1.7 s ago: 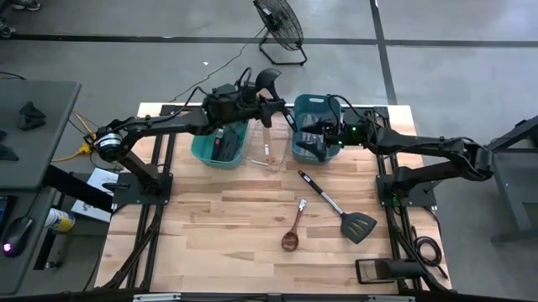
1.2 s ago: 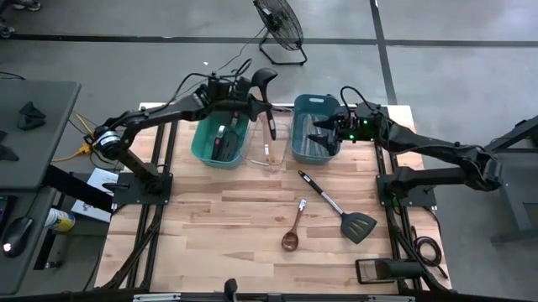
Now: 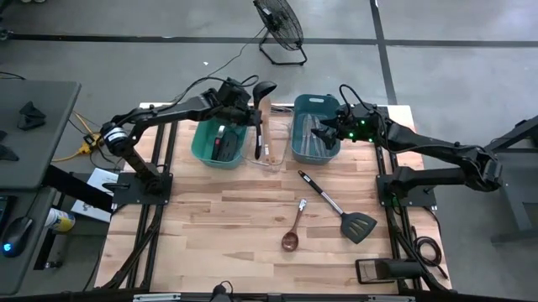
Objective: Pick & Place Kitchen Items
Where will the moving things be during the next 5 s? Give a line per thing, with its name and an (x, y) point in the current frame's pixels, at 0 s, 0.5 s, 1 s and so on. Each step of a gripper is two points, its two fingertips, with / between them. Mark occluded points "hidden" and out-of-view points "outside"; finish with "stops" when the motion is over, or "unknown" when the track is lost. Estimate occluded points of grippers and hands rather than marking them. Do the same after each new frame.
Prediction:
black ladle: (261, 116) (260, 118) (260, 120) (261, 122) (263, 123) (265, 124) stops
robot's left gripper: (261, 121)/(261, 121) (261, 125)/(262, 125) (258, 128)/(259, 128) (257, 128)/(258, 128) (260, 131)/(262, 130) (258, 129)/(265, 128) (259, 125)/(266, 125) (264, 138)/(271, 139) (268, 153)/(275, 156) (267, 159)/(275, 161) (267, 167)/(275, 169)
robot's right gripper: (311, 130)/(319, 122) (312, 129)/(320, 121) (312, 129)/(320, 121) (312, 129)/(320, 121) (312, 130)/(320, 122) (312, 132)/(320, 124) (311, 134)/(318, 126) (312, 140)/(318, 132) (311, 144)/(316, 136) (312, 147)/(316, 138) (328, 155)/(330, 142)

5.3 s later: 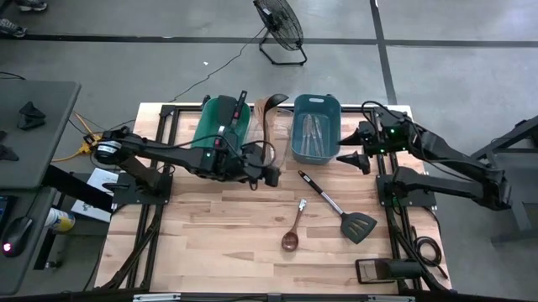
robot's left gripper: (272, 170)/(280, 172) (284, 180)/(291, 183) (295, 190)/(301, 194) (286, 197)/(293, 200) (286, 203)/(294, 207) (291, 205)/(298, 208) (270, 180)/(278, 184) (253, 163)/(260, 169) (245, 166)/(251, 172) (240, 167)/(243, 173) (240, 167)/(243, 173)
robot's right gripper: (336, 158)/(337, 145) (343, 163)/(343, 150) (344, 164)/(345, 151) (346, 165)/(347, 151) (346, 163)/(348, 150) (347, 171)/(347, 158) (340, 181)/(343, 169) (334, 185)/(342, 173) (321, 197)/(330, 186) (319, 203)/(329, 192) (322, 201)/(328, 194)

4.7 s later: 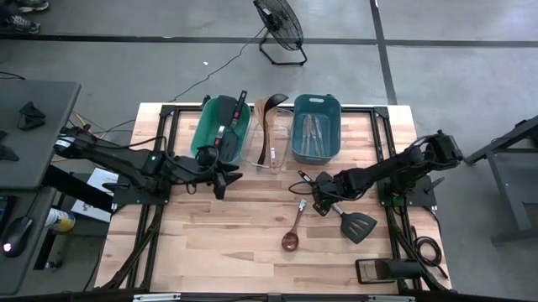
black slotted spatula: (343, 213) (344, 215) (344, 216) (343, 215) (333, 206) (324, 196) (317, 187) (313, 179) (311, 173) (308, 166) (305, 165)
robot's left gripper: (239, 167)/(243, 173) (240, 167)/(243, 173) (240, 167)/(243, 173) (240, 167)/(243, 173) (240, 167)/(243, 173) (241, 166)/(244, 172) (256, 161)/(260, 168) (273, 151)/(279, 162) (289, 153)/(295, 165) (296, 147)/(305, 160) (302, 150)/(310, 163)
robot's right gripper: (320, 203)/(329, 193) (323, 200)/(328, 195) (325, 199)/(327, 197) (323, 201)/(325, 199) (319, 199)/(321, 197) (312, 185)/(313, 183) (301, 169)/(302, 167) (302, 170)/(301, 168) (302, 150)/(301, 148) (301, 149)/(300, 147) (297, 149)/(297, 146)

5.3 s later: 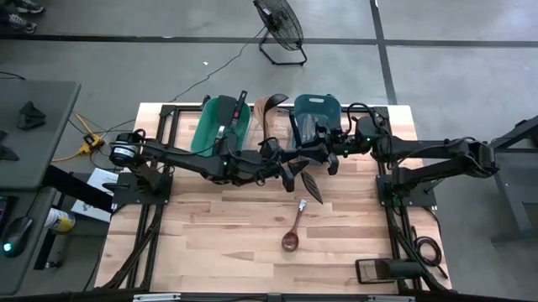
black slotted spatula: (303, 166) (302, 164) (301, 162) (294, 155) (280, 143) (265, 130) (256, 124) (256, 128) (259, 132) stops
robot's left gripper: (303, 152)/(309, 161) (305, 156)/(307, 158) (305, 156)/(306, 158) (295, 143)/(297, 145) (273, 125)/(275, 125) (267, 116)/(270, 117) (255, 113)/(258, 113) (256, 118)/(259, 119) (259, 123)/(262, 123) (261, 127)/(263, 128) (259, 128)/(262, 129)
robot's right gripper: (297, 150)/(296, 148) (298, 152)/(297, 149) (300, 156)/(296, 149) (316, 152)/(308, 142) (320, 136)/(314, 128) (317, 130)/(315, 123) (315, 123)/(316, 115) stops

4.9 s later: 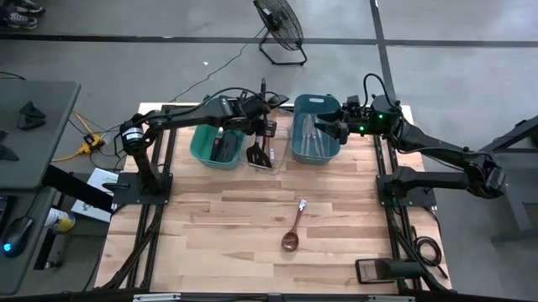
robot's left gripper: (259, 128)/(262, 129) (260, 128)/(262, 128) (259, 130)/(266, 132) (261, 126)/(268, 128) (267, 120)/(274, 124) (283, 122)/(288, 128) (289, 135)/(293, 141) (277, 134)/(281, 140) (275, 149)/(280, 155) (263, 165)/(268, 171) (252, 176)/(257, 184)
robot's right gripper: (315, 124)/(317, 116) (315, 124)/(317, 116) (315, 124)/(317, 116) (315, 124)/(317, 117) (315, 128)/(316, 119) (316, 134)/(315, 123) (316, 140)/(315, 128) (313, 158)/(310, 142) (320, 195)/(311, 178) (319, 218)/(308, 204) (307, 224)/(294, 213)

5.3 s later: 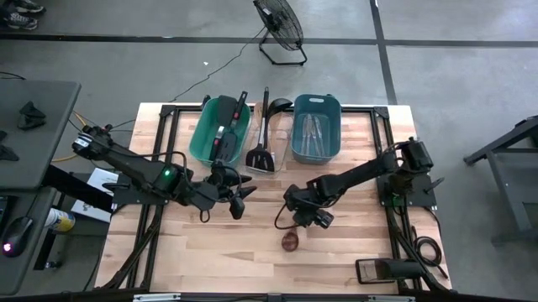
dark brown wooden spoon: (293, 230) (293, 230) (293, 230) (293, 226) (293, 222) (295, 190) (297, 150) (298, 117) (294, 108) (289, 102) (282, 105)
robot's left gripper: (253, 178)/(257, 186) (252, 179)/(256, 186) (251, 179)/(256, 186) (251, 179)/(256, 187) (251, 178)/(256, 185) (250, 169)/(255, 175) (259, 145)/(268, 154) (275, 126)/(286, 136) (283, 111)/(291, 122) (285, 104)/(291, 115) (286, 104)/(292, 115)
robot's right gripper: (307, 220)/(296, 210) (303, 216)/(294, 208) (303, 219)/(295, 213) (302, 217)/(300, 215) (306, 216)/(304, 214) (307, 195)/(306, 193) (312, 148)/(312, 146) (303, 126)/(303, 124) (294, 123)/(295, 121) (293, 117)/(293, 114) (286, 117)/(287, 115)

